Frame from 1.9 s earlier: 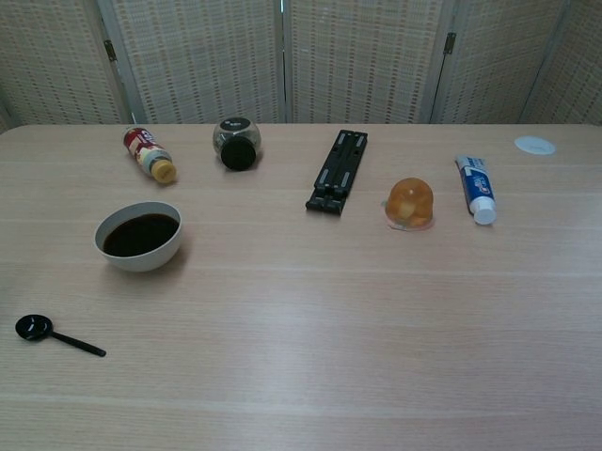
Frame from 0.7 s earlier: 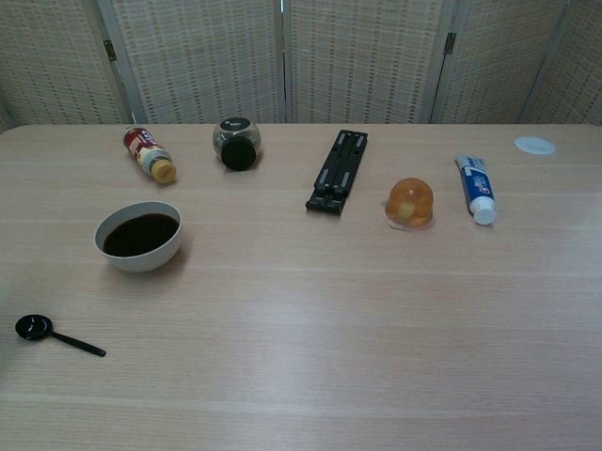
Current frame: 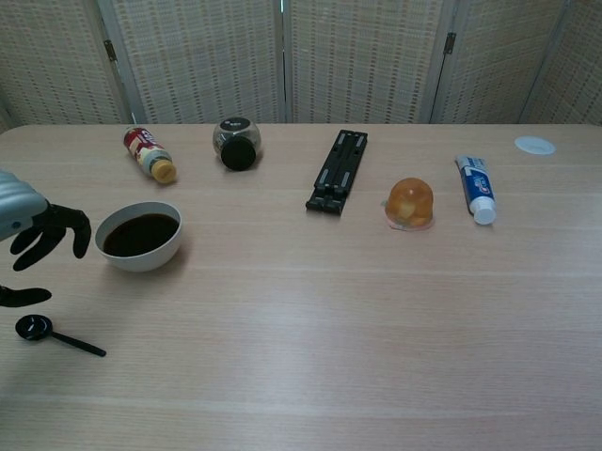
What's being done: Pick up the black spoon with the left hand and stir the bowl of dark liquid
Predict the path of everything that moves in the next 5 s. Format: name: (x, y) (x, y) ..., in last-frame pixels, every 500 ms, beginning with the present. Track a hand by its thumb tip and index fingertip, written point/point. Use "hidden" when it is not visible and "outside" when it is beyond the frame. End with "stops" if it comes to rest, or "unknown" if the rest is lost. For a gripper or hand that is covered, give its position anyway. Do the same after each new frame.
black spoon: (55, 335) (55, 335) (55, 335) (55, 335) (55, 335) (55, 335) (55, 335) (55, 335) (57, 332) (62, 328) (64, 322)
left robot hand: (49, 295)/(79, 256) (63, 314)/(93, 281) (64, 331)/(88, 306) (66, 345)/(85, 326) (75, 351)/(90, 335) (82, 350)/(97, 335) (83, 352)/(99, 336) (86, 353)/(100, 339) (89, 351)/(98, 341) (91, 349)/(95, 342) (89, 344)/(94, 337)

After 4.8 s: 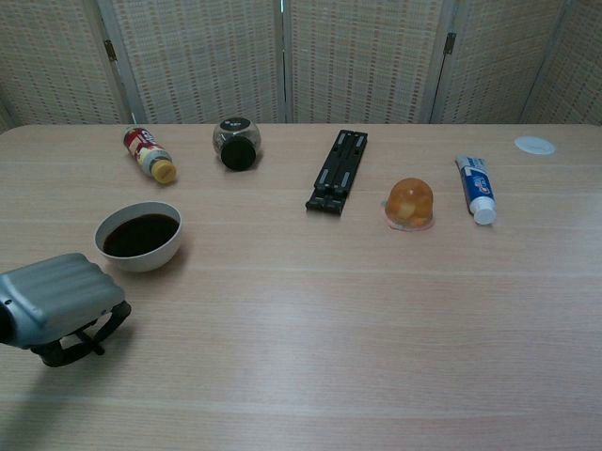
black spoon: (68, 324) (59, 319) (62, 278) (99, 235) (139, 220) (158, 219) (140, 225) (133, 237) (141, 227) (132, 234) (144, 228)
left robot hand: (91, 347)/(96, 340) (87, 339)/(92, 332) (87, 280)/(91, 271) (118, 214)/(121, 207) (156, 188)/(157, 182) (178, 194)/(178, 187) (161, 205)/(162, 198) (157, 217)/(158, 210) (165, 207)/(167, 201) (157, 216)/(158, 210) (172, 211)/(173, 205)

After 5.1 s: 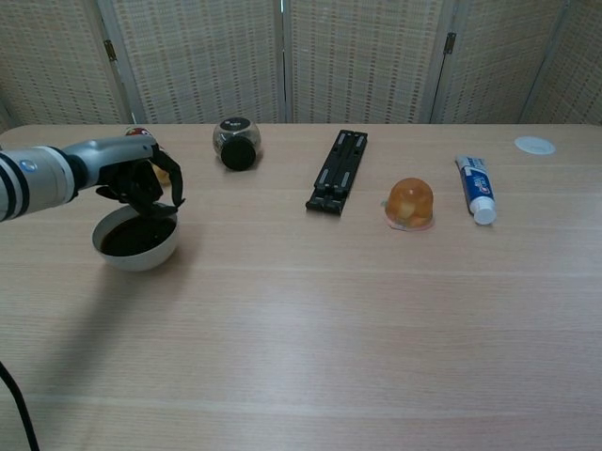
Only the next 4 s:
black spoon: (148, 226) (147, 235) (147, 235) (133, 234) (140, 235) (146, 229) (135, 235) (143, 245) (143, 245)
left robot hand: (176, 210)/(178, 203) (154, 217)/(154, 210) (176, 223)/(177, 216) (159, 217)/(159, 211) (169, 221)/(169, 215) (175, 214)/(176, 208) (158, 218)/(163, 206) (149, 217)/(169, 177) (120, 189)/(135, 116)

